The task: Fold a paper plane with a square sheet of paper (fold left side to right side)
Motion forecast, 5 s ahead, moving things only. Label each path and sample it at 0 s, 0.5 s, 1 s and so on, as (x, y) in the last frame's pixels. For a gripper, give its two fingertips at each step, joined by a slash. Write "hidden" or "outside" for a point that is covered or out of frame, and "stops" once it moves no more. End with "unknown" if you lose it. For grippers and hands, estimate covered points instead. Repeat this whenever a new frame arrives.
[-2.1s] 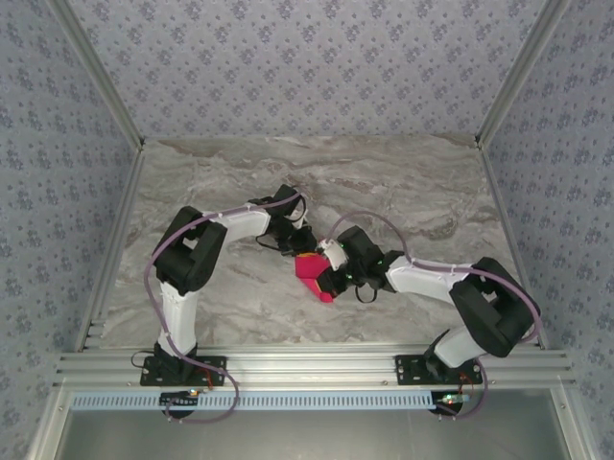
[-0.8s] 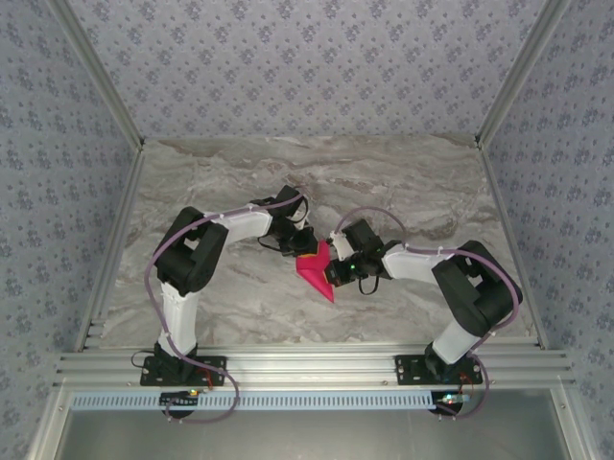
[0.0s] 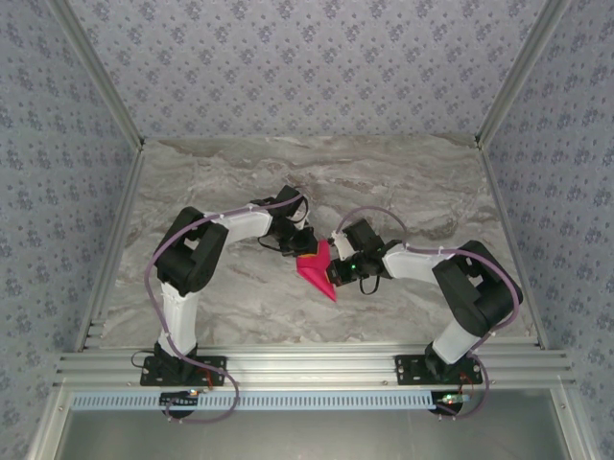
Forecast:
robot's left gripper: (313, 255)/(315, 255) (313, 255)/(315, 255) (313, 255)/(315, 255) (313, 255)/(316, 254) (303, 237)/(308, 236) (309, 268)/(311, 267) (313, 271)/(315, 271) (311, 275)/(313, 274) (312, 275)/(314, 274) (312, 263)/(318, 261) (314, 256)/(319, 255)

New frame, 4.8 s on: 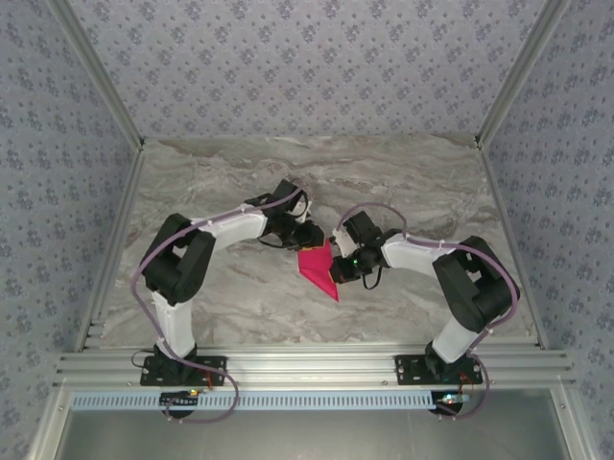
robot's left gripper: (316, 247)/(322, 246) (313, 256)/(318, 256) (313, 257)/(318, 256) (313, 257)/(317, 256) (313, 257)/(317, 256) (313, 257)/(317, 256) (313, 256)/(318, 256) (311, 238)/(316, 237) (318, 273)/(320, 272) (319, 274)/(322, 274) (316, 278)/(319, 277)

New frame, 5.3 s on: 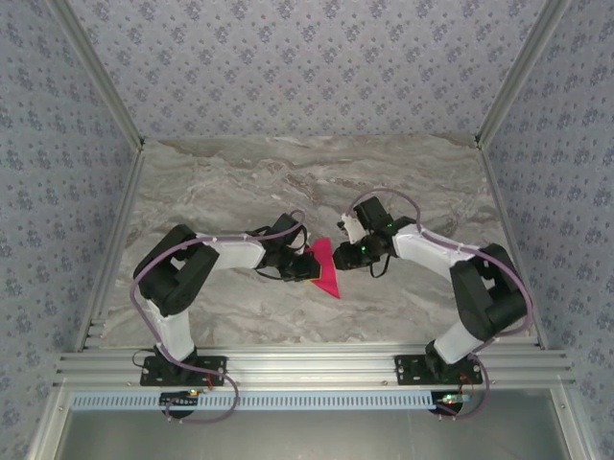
robot's right gripper: (335, 265)/(342, 264) (324, 286)/(328, 285) (329, 293)/(333, 292) (332, 295)/(336, 295) (330, 287)/(332, 287) (320, 290)/(322, 290) (330, 292)/(332, 292) (342, 295)/(344, 295) (329, 291)/(331, 291) (335, 294)/(336, 294) (343, 300)/(344, 300)

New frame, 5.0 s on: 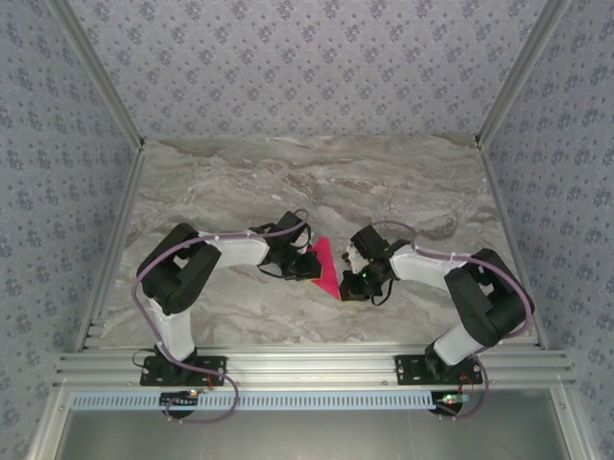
robot's left gripper: (316, 277)/(318, 277) (316, 277)/(318, 277) (316, 277)/(318, 276) (314, 274)/(316, 274) (327, 288)/(327, 288) (327, 289)/(327, 289) (319, 283)/(319, 283) (300, 269)/(300, 269) (280, 258)/(282, 257) (284, 269)/(294, 263) (306, 264)/(313, 259)
robot's right gripper: (343, 300)/(344, 300) (339, 296)/(339, 296) (337, 299)/(337, 299) (338, 300)/(338, 300) (338, 299)/(338, 299) (338, 299)/(338, 300) (338, 300)/(339, 300) (337, 298)/(338, 298) (338, 298)/(341, 298) (333, 269)/(346, 267) (327, 281)/(341, 276)

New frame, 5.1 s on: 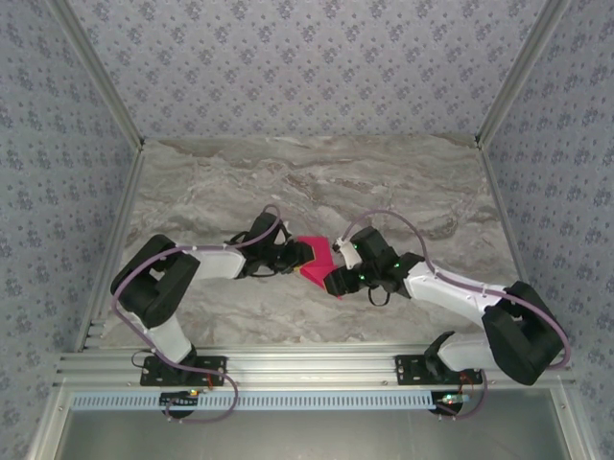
robot's left gripper: (307, 262)/(314, 258) (310, 254)/(317, 249) (308, 256)/(316, 250) (287, 250)/(297, 242) (301, 269)/(310, 262) (308, 268)/(318, 261) stops
robot's right gripper: (326, 284)/(339, 278) (323, 289)/(336, 281) (325, 284)/(330, 281) (325, 284)/(325, 284) (324, 283)/(324, 283) (326, 283)/(327, 283) (326, 284)/(326, 284) (325, 279)/(329, 280) (325, 263)/(331, 266) (325, 267)/(328, 268) (330, 269)/(331, 269)

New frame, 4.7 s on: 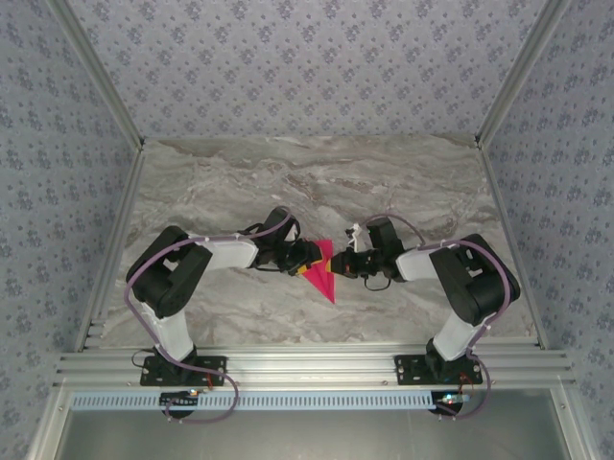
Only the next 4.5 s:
robot's left gripper: (310, 267)/(320, 260) (310, 267)/(320, 261) (310, 267)/(320, 260) (311, 260)/(318, 256) (323, 254)/(326, 252) (318, 260)/(322, 258) stops
robot's right gripper: (326, 268)/(327, 268) (331, 269)/(331, 269) (331, 270)/(332, 270) (332, 270)/(332, 270) (331, 271)/(332, 271) (331, 271)/(332, 271) (334, 259)/(338, 260) (318, 280)/(321, 281) (322, 289)/(325, 290) (323, 293)/(326, 294)

